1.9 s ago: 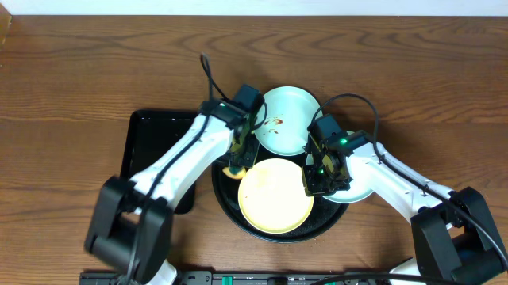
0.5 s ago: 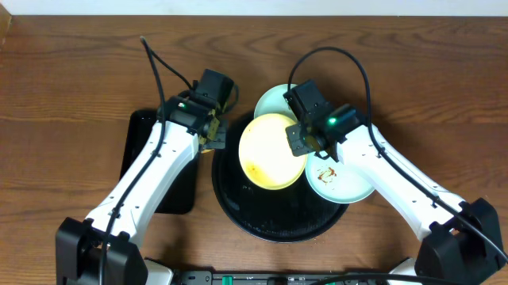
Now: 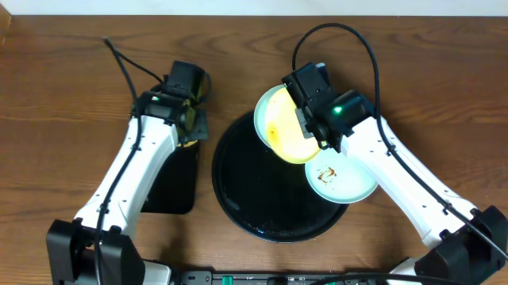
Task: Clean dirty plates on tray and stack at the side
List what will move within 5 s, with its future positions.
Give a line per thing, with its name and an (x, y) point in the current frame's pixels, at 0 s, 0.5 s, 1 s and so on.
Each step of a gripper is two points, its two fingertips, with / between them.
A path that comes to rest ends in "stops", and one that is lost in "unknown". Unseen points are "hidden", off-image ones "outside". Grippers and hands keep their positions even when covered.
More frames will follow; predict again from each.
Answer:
yellow plate: (294, 125) (297, 117) (298, 113) (327, 114) (356, 114) (395, 116) (416, 120) (407, 122) (403, 121) stops
yellow sponge: (188, 137) (183, 137) (182, 139) (182, 139) (182, 139) (182, 139) (183, 139) (182, 140) (182, 141) (183, 146) (184, 152)
robot's left gripper: (180, 130)/(182, 130) (175, 129)/(177, 129) (177, 131)/(178, 131) (177, 131)/(178, 131) (177, 131)/(179, 131) (178, 132)/(180, 131) (178, 131)/(180, 131) (178, 131)/(180, 130) (176, 131)/(183, 130) (167, 136)/(178, 134) (165, 148)/(187, 142)
robot's right gripper: (326, 110)/(326, 110) (324, 103)/(324, 103) (314, 102)/(314, 102) (318, 97)/(318, 97) (365, 92)/(365, 92) (439, 99)/(439, 99) (479, 115)/(479, 115) (443, 136)/(443, 136) (424, 129)/(464, 139) (380, 85)/(421, 92) (346, 97)/(386, 102)

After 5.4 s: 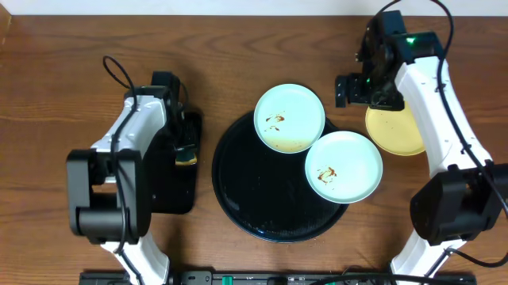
mint green plate: (344, 167) (344, 167) (344, 167) (344, 167) (343, 167) (342, 167) (328, 175) (313, 183) (304, 188) stops
mint green plate: (289, 119) (289, 119) (289, 119) (289, 119) (289, 119) (289, 119) (285, 117) (281, 116) (277, 114) stops
yellow sponge: (186, 158) (178, 156) (168, 157) (161, 158) stops
robot's left gripper: (172, 157)/(194, 152) (181, 152)/(183, 151) (158, 156)/(160, 155) stops
robot's right gripper: (336, 104)/(376, 107) (339, 110)/(353, 110) (346, 122)/(346, 122) (351, 164)/(352, 164) (375, 159)/(395, 164) (369, 191)/(371, 192) (357, 183)/(376, 189) (338, 171)/(359, 176) (330, 173)/(345, 176) (342, 176)/(366, 179) (327, 161)/(350, 161)

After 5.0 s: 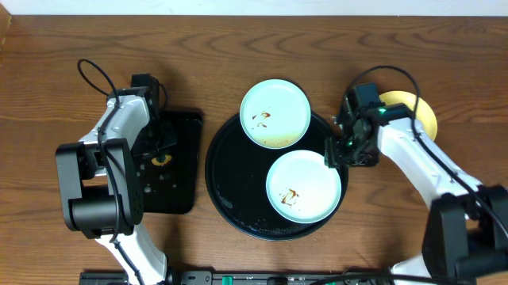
yellow sponge: (161, 158) (161, 158) (161, 158) (161, 159) (161, 159) (161, 159) (163, 158) (173, 152) (208, 141) (271, 158) (288, 170)
robot's left gripper: (157, 156)/(161, 155) (157, 157)/(161, 155) (157, 157)/(161, 156) (157, 158)/(161, 156) (158, 158)/(161, 156) (159, 157)/(160, 157) (159, 157)/(161, 156) (173, 149)/(174, 149) (205, 144)/(206, 144) (268, 165)/(269, 165) (297, 183)/(298, 182)
robot's right gripper: (327, 161)/(350, 161) (315, 170)/(330, 168) (312, 173)/(330, 172) (305, 155)/(324, 151) (316, 162)/(337, 160) (328, 178)/(335, 177) (331, 178)/(331, 178) stops

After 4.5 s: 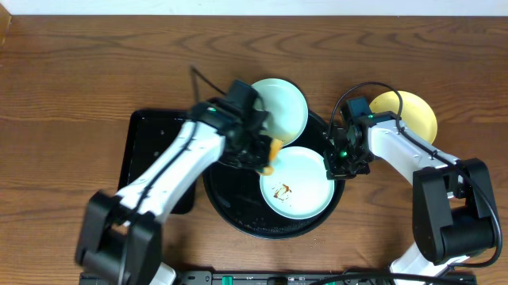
mint green plate: (297, 183) (297, 183) (297, 183) (294, 183) (289, 182) (286, 181) (285, 181) (286, 182) stops
yellow sponge: (271, 158) (288, 170) (306, 183) (296, 189) (266, 196) (260, 185) (258, 177) (262, 181) (270, 199) (277, 217) (269, 217)
robot's left gripper: (268, 165)/(269, 165) (297, 183)/(298, 182) (305, 193)/(306, 192) (298, 198)/(299, 197) (259, 200)/(260, 201) (251, 186)/(253, 187) (252, 175)/(253, 176) (262, 178)/(263, 179) (258, 196)/(259, 197) (271, 224)/(272, 225) (262, 224)/(263, 225)
robot's right gripper: (329, 177)/(329, 177) (329, 177)/(329, 177) (329, 177)/(329, 177) (327, 177)/(327, 177) (323, 179)/(323, 179) (320, 180)/(320, 180) (319, 178)/(319, 178) (321, 179)/(321, 179) stops

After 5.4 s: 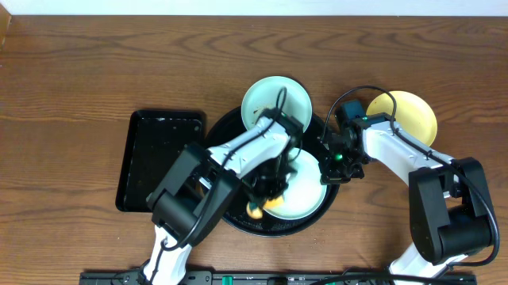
mint green plate: (277, 111) (277, 111) (277, 111) (277, 111) (277, 111) (278, 111) (280, 111) (282, 111) (282, 111) (282, 111) (290, 109)
yellow sponge: (264, 206) (259, 185) (275, 187) (283, 195) (281, 213) (266, 204) (271, 197) (283, 192) (283, 197) (270, 197) (263, 187)
robot's left gripper: (256, 205)/(258, 206) (255, 187)/(256, 188) (289, 186)/(291, 187) (274, 201)/(276, 202) (275, 220)/(277, 221) (258, 208)/(260, 209) (248, 196)/(249, 197) (278, 199)/(280, 199) (275, 201)/(276, 202) (259, 199)/(261, 200) (252, 188)/(253, 189)

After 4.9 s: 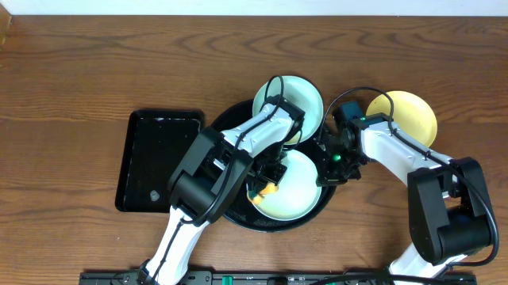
mint green plate: (284, 184) (285, 178) (286, 182) (283, 176) (281, 170) (282, 158) (307, 149) (306, 115) (304, 106) (306, 103) (356, 105)
yellow sponge: (263, 192) (263, 168) (263, 163) (232, 144) (202, 126) (185, 118) (186, 115) (188, 112) (181, 110) stops
robot's left gripper: (252, 193)/(254, 194) (253, 167)/(255, 167) (255, 161)/(257, 162) (242, 139)/(244, 140) (197, 123)/(199, 123) (182, 116)/(184, 115) (182, 112)/(184, 112) (184, 109)/(186, 109) (176, 108)/(178, 108) stops
robot's right gripper: (320, 184)/(320, 184) (321, 184)/(321, 184) (321, 184)/(321, 184) (320, 177)/(320, 177) (313, 160)/(313, 160) (316, 144)/(316, 144) (339, 133)/(339, 133) (336, 95)/(336, 95) (321, 90)/(321, 90) (326, 86)/(326, 86) (390, 96)/(390, 96)

